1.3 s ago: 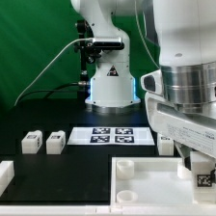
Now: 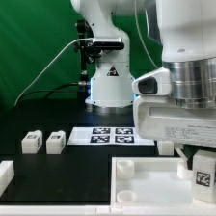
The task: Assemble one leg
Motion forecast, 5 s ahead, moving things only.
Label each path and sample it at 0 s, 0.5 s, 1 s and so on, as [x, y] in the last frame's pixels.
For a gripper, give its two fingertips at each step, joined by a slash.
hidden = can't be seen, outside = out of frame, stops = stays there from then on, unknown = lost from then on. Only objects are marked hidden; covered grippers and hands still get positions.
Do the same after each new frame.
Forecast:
gripper: [195, 169]/outside [206, 168]/[214, 177] [206, 168]/[211, 182] [199, 161]/outside [188, 166]/outside [192, 169]/outside [198, 168]/[211, 176] [206, 166]/[208, 177] [205, 163]/[210, 182] [195, 159]/outside [187, 168]/outside

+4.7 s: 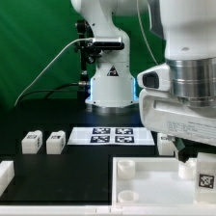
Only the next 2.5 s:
white square tabletop: [161, 182] [161, 182] [162, 180] [163, 174] [162, 176] [159, 182]
gripper: [190, 161]/outside [191, 169]/outside [198, 167]/[213, 176] [207, 165]/[205, 174] [206, 164]/[204, 175] [214, 148]/[211, 167]

